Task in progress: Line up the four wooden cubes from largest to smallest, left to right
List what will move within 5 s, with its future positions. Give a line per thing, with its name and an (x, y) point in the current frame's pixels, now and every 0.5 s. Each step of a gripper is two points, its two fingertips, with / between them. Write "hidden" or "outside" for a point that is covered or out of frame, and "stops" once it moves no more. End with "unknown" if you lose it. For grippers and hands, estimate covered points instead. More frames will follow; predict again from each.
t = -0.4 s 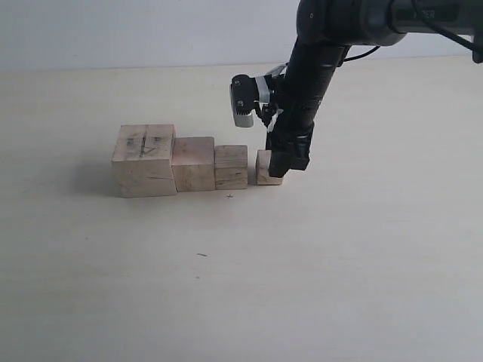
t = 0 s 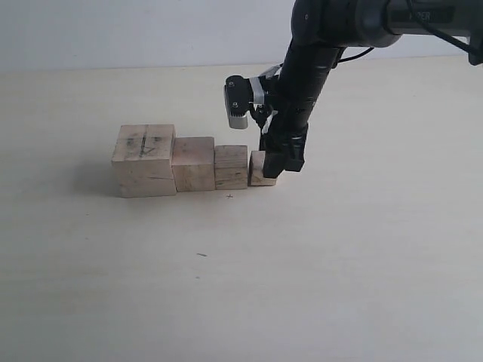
robot's right gripper: (270, 177)/(266, 156) (266, 175)/(264, 154) (264, 178)/(263, 151) (269, 146)/(276, 119) (291, 153)/(292, 153) (292, 164)/(293, 164) (278, 167)/(278, 167) (277, 168)/(278, 167) (299, 140)/(299, 140) (322, 114)/(323, 114) (347, 33)/(347, 33)

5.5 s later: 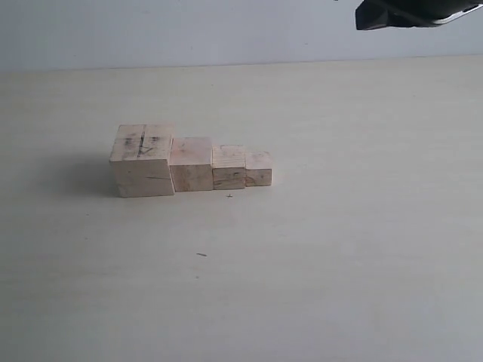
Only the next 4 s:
robot's right gripper: (360, 17)/(360, 17) outside outside outside outside stops

